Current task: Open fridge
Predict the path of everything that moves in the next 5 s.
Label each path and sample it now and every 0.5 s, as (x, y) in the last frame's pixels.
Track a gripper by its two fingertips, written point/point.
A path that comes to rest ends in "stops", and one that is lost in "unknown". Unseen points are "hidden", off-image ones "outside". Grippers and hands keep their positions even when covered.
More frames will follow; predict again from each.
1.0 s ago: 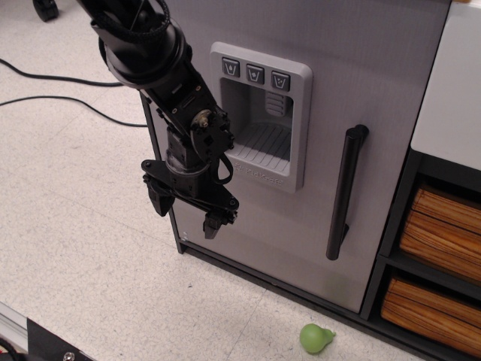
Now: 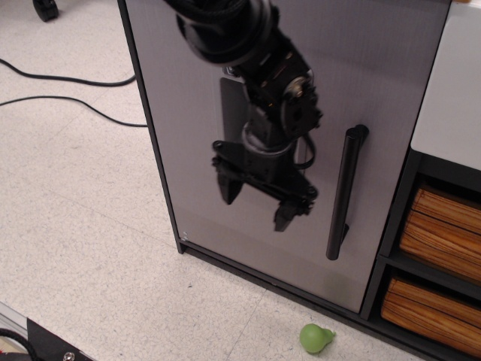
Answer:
grey toy fridge door: (281, 139) (281, 139) (281, 139) (281, 139) (281, 139) (277, 142) (259, 155) (240, 169) (230, 174) stops
black robot gripper: (228, 204)/(279, 231) (278, 186)/(330, 211) (298, 167)/(353, 186) (318, 158)/(368, 174) (321, 136)/(377, 150) (332, 142)/(363, 152) (278, 171)/(314, 187) (224, 200)/(265, 221) (165, 261)/(215, 299) (217, 318)/(267, 359) (316, 320)/(369, 359)

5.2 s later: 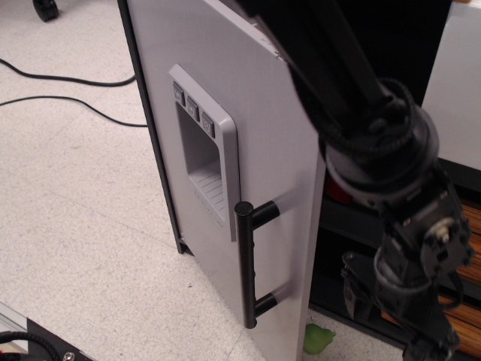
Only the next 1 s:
grey toy fridge door: (233, 173) (228, 176) (156, 192)
black robot gripper: (356, 321)/(410, 359) (316, 249)/(371, 284) (184, 222)/(243, 247)

